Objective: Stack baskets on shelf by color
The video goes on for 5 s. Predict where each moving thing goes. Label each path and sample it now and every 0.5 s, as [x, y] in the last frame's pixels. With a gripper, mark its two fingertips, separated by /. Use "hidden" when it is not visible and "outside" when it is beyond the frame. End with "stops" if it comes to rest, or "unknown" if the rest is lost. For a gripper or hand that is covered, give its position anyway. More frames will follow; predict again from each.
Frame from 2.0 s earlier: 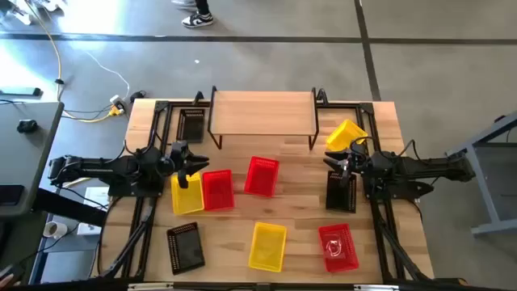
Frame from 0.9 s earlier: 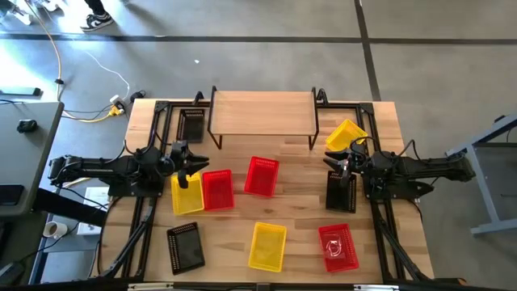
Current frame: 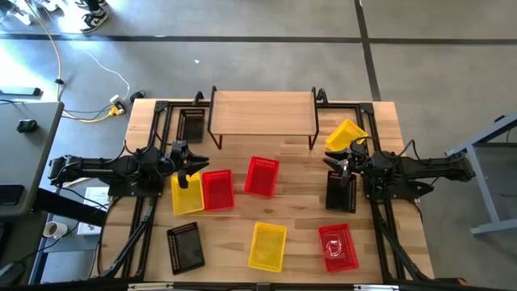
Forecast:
robot's left gripper: [209, 160]/[209, 164] [209, 160]/[209, 164] [209, 158]/[209, 162] [206, 151]/[205, 156] [202, 147]/[200, 154] [226, 146]/[225, 156] [246, 165]/[245, 175] [254, 183]/[252, 193] [254, 191]/[252, 200] [254, 189]/[252, 197] [253, 193]/[252, 194]

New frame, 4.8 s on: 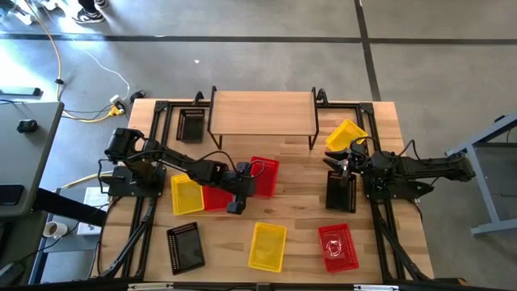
red plastic basket: [262, 176] [263, 177] [277, 176] [255, 138] [236, 107] [233, 104] stops
robot's left gripper: [253, 191]/[252, 195] [254, 195]/[254, 196] [265, 189]/[265, 189] [248, 149]/[248, 149] [229, 123]/[229, 123] [225, 119]/[225, 119] [224, 119]/[224, 119] [223, 121]/[223, 121] [223, 119]/[222, 122] [220, 113]/[220, 121] [218, 114]/[220, 122]
robot's right gripper: [323, 159]/[324, 154] [323, 159]/[324, 154] [322, 159]/[324, 154] [322, 159]/[324, 154] [322, 159]/[324, 154] [322, 159]/[324, 154] [322, 159]/[324, 154] [322, 160]/[323, 158] [322, 160]/[323, 158] [326, 156]/[326, 153] [334, 158]/[334, 155]

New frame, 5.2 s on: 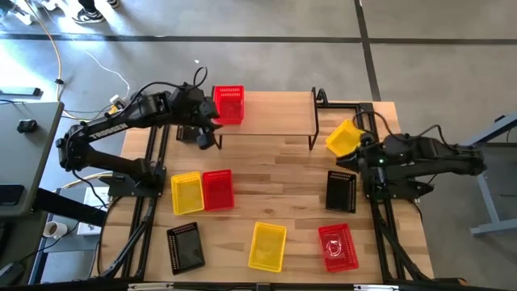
black plastic basket: [341, 192] [341, 192] [341, 192] [341, 192] [342, 192] [343, 192] [338, 193] [314, 188] [293, 145] [299, 108] [300, 106]
robot's left gripper: [220, 119]/[222, 127] [224, 129]/[226, 136] [225, 135]/[227, 142] [225, 135]/[227, 143] [224, 136]/[226, 143] [225, 135]/[226, 143] [225, 135]/[226, 143] [224, 135]/[226, 143] [216, 140]/[219, 147] [211, 143]/[215, 148] [210, 143]/[215, 149]
robot's right gripper: [334, 165]/[335, 161] [338, 192]/[339, 188] [340, 207]/[341, 201] [341, 211]/[342, 204] [339, 214]/[340, 206] [339, 215]/[340, 209] [336, 214]/[336, 214] [314, 209]/[314, 209] [295, 166]/[295, 166] [302, 125]/[302, 125] [302, 127]/[302, 127]

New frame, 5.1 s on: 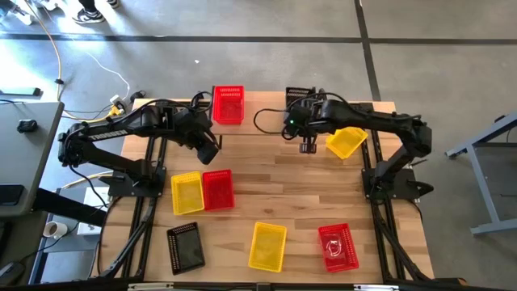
robot's left gripper: [210, 143]/[215, 149] [210, 143]/[215, 149] [210, 143]/[215, 149] [210, 144]/[215, 149] [210, 144]/[215, 149] [209, 144]/[214, 149] [206, 148]/[210, 154] [206, 148]/[210, 154] [205, 149]/[209, 155] [191, 159]/[196, 164] [179, 182]/[186, 186]
robot's right gripper: [302, 128]/[302, 128] [304, 128]/[304, 128] [302, 129]/[302, 129] [302, 129]/[302, 128] [295, 131]/[296, 128] [292, 127]/[293, 126] [293, 128]/[293, 126] [293, 127]/[293, 124] [291, 128]/[294, 121] stops

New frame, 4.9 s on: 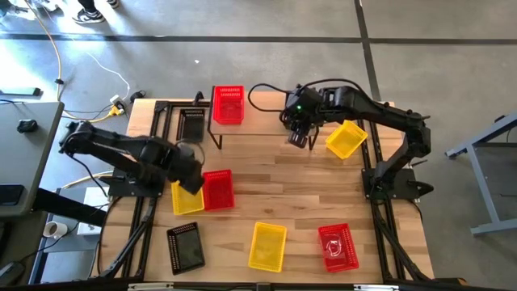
yellow plastic basket: [187, 193] [187, 193] [187, 193] [187, 193] [187, 194] [187, 193] [187, 179] [200, 170] [220, 164] [227, 161] [234, 160]
robot's left gripper: [182, 178]/[189, 182] [170, 192]/[178, 195] [169, 197]/[177, 198] [170, 199]/[176, 200] [173, 199]/[174, 200] [173, 197]/[173, 197] [173, 183]/[173, 183] [187, 174]/[187, 174] [209, 167]/[209, 167] [214, 164]/[215, 164] [220, 163]/[221, 163]
robot's right gripper: [291, 125]/[294, 117] [291, 125]/[294, 118] [291, 125]/[294, 117] [291, 125]/[294, 118] [292, 126]/[295, 118] [292, 129]/[295, 121] [287, 138]/[288, 129] [268, 158]/[266, 149] [249, 171]/[246, 162] [241, 188]/[238, 180] [238, 188]/[235, 179]

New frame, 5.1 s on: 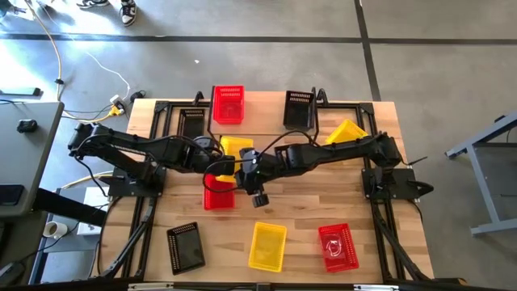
yellow plastic basket: [235, 159] [241, 157] [247, 156] [250, 153] [251, 156] [255, 164] [258, 158] [260, 128] [263, 108] stops
robot's left gripper: [222, 163]/[222, 163] [230, 160]/[230, 160] [235, 160]/[235, 160] [236, 159]/[237, 159] [235, 159]/[240, 162] [235, 157]/[240, 162] [231, 150]/[235, 157] [225, 137]/[229, 143] [223, 133]/[227, 138] [222, 128]/[227, 133] [221, 127]/[226, 132]
robot's right gripper: [238, 188]/[236, 180] [242, 186]/[239, 177] [248, 179]/[247, 171] [250, 174]/[250, 173] [252, 175]/[252, 175] [255, 184]/[255, 184] [260, 177]/[260, 177] [264, 144]/[264, 144] [268, 123]/[268, 123] stops

